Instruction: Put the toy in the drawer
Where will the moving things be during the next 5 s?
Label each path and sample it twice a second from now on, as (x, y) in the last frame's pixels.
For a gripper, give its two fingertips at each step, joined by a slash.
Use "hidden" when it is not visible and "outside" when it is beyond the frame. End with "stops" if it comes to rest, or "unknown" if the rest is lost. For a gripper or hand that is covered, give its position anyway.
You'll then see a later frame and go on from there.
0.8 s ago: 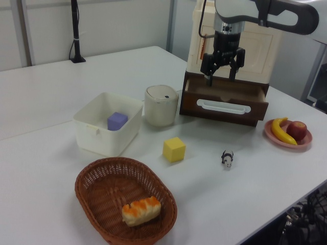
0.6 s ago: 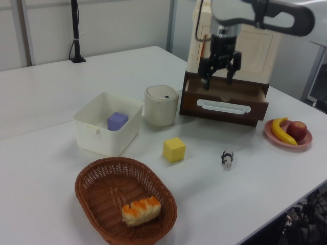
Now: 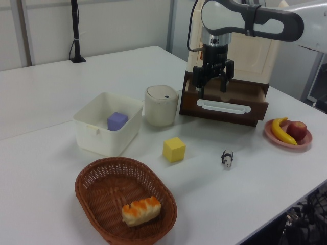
small black and white toy animal: (227, 159) (227, 159) (227, 159) (227, 159) (227, 159) (227, 159) (228, 158) (229, 157) (217, 141) (199, 113) (210, 93)
gripper: (222, 92)/(202, 97) (225, 93)/(204, 98) (231, 101)/(210, 107) (241, 120)/(217, 121) (239, 143)/(215, 143) (238, 152)/(215, 152) (241, 153)/(218, 154) (235, 155)/(225, 156) (225, 137)/(215, 138) (201, 113)/(191, 112) (212, 86)/(203, 84)

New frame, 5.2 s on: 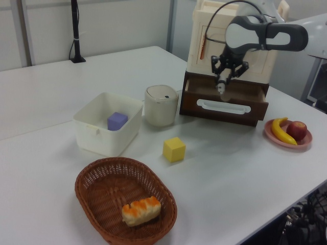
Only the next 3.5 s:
small black and white toy animal: (221, 86) (230, 90) (229, 95) stops
gripper: (226, 83)/(216, 81) (235, 89)/(226, 87) (235, 96)/(226, 94) (234, 98)/(225, 97) (237, 94)/(228, 93) (241, 95)/(222, 92) (225, 84)/(205, 81) (218, 77)/(196, 78)

